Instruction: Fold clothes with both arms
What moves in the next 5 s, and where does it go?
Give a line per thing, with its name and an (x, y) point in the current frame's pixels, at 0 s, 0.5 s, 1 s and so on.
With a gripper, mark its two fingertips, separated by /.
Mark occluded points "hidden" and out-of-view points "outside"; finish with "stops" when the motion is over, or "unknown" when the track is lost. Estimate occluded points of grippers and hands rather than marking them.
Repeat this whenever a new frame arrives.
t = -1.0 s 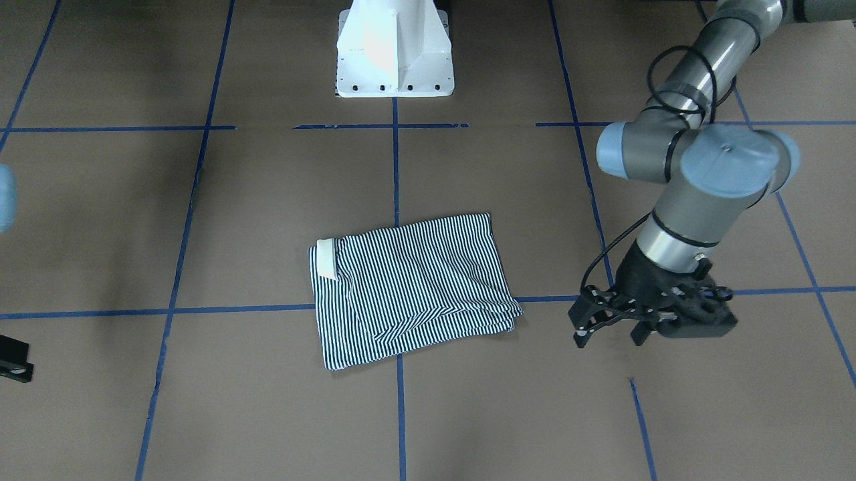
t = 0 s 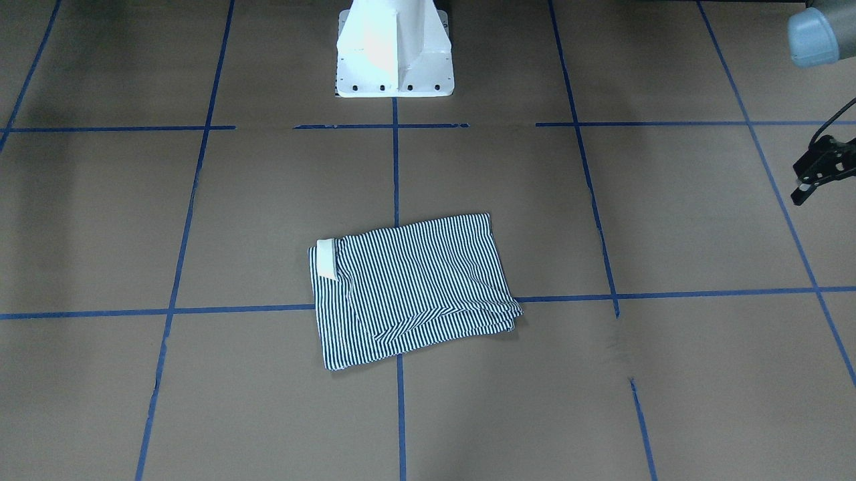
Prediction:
robot's left gripper: (855, 215)/(794, 205) outside/(832, 184) outside outside outside outside stops

